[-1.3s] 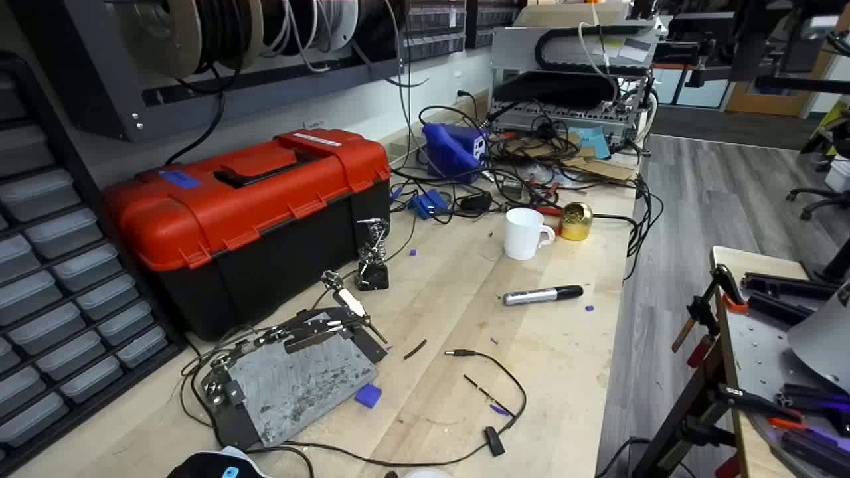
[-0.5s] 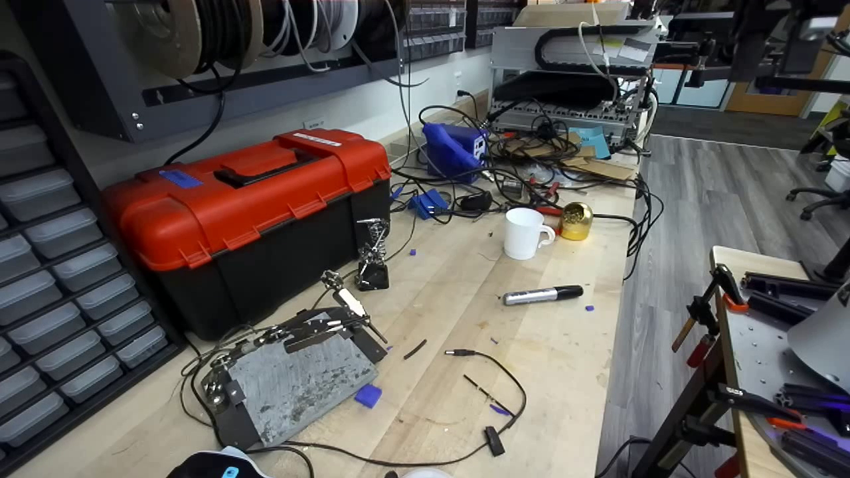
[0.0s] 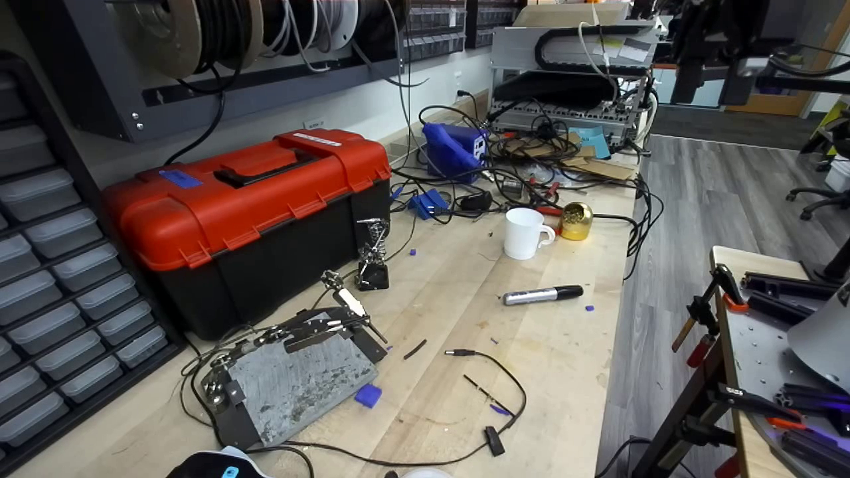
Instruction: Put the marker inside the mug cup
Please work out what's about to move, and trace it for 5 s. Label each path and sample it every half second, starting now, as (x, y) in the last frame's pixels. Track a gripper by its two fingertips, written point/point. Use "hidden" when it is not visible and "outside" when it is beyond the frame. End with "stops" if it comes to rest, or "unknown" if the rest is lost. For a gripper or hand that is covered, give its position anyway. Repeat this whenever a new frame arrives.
gripper: (680, 102)/(726, 105) (639, 132)/(690, 145) (636, 138)/(690, 152) (608, 146)/(652, 166) (599, 180)/(644, 206) (580, 206)/(620, 237) (569, 237)/(606, 269) (556, 251)/(592, 283) (538, 259)/(571, 291) (530, 270)/(561, 302) (526, 280)/(555, 311)

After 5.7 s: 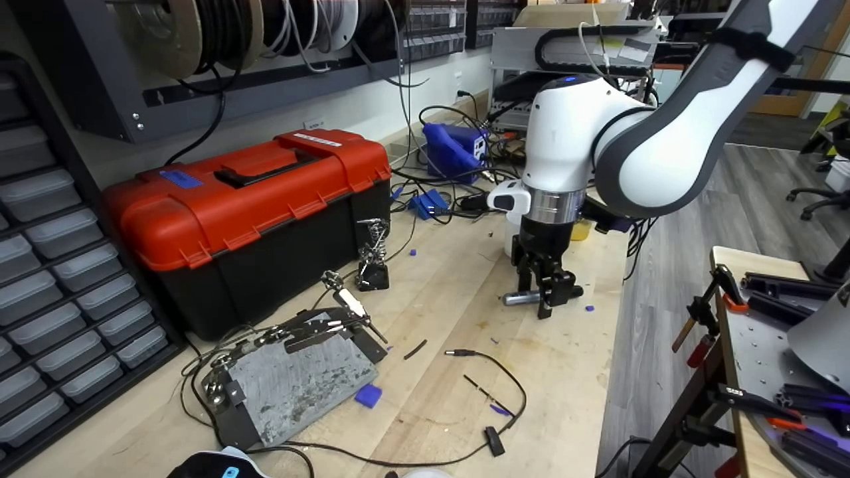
grey marker with black cap: (542, 295) (541, 295) (521, 276) (499, 231) (476, 177) (479, 148) (487, 126) (501, 119) (515, 142) (521, 160) (520, 170)
gripper: (523, 292)/(543, 315) (522, 297)/(529, 305) (504, 284)/(511, 292) (473, 237)/(479, 245) (454, 177)/(458, 185) (461, 141)/(463, 148) (469, 117)/(469, 124) (487, 108)/(487, 114) (503, 134)/(503, 140) (508, 149)/(507, 156) (506, 166)/(506, 173)

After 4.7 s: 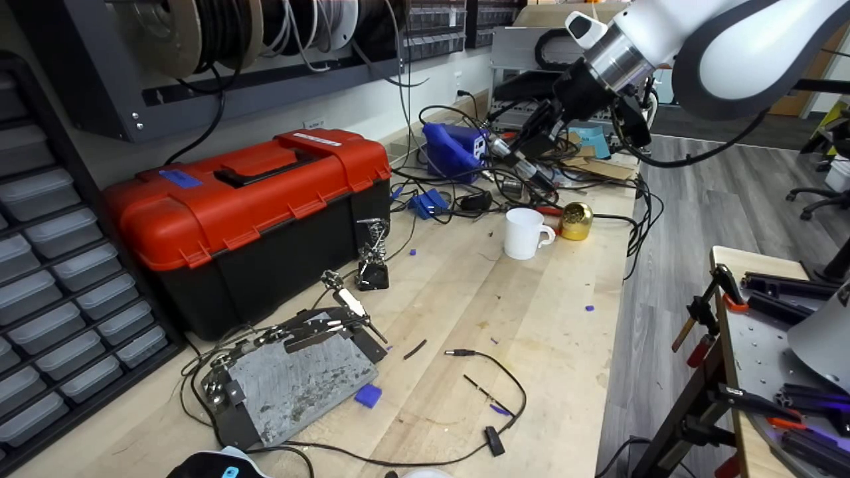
grey marker with black cap: (522, 166) (518, 174) (513, 182) (510, 191) (506, 194) (503, 187) (502, 183) (503, 184) stops
gripper: (508, 156)/(507, 163) (505, 172)/(504, 179) (501, 176)/(500, 182) (497, 181)/(496, 188) (493, 191)/(492, 198) (489, 174)/(488, 180) (488, 173)/(486, 180) (488, 174)/(486, 180) (490, 174)/(488, 180) (491, 178)/(489, 183) (492, 181)/(490, 186)

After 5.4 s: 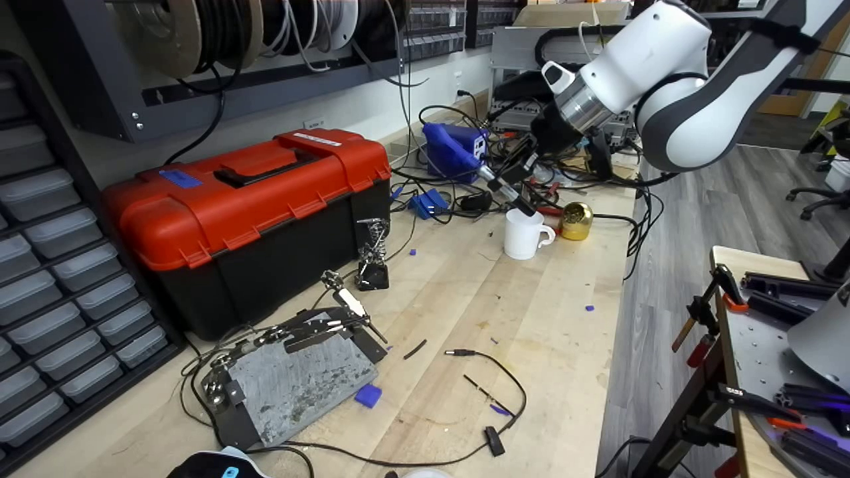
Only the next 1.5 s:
grey marker with black cap: (507, 191) (513, 220) stops
gripper: (493, 182)/(491, 187) (499, 182)/(496, 193) (508, 171)/(501, 191) (510, 169)/(503, 191)

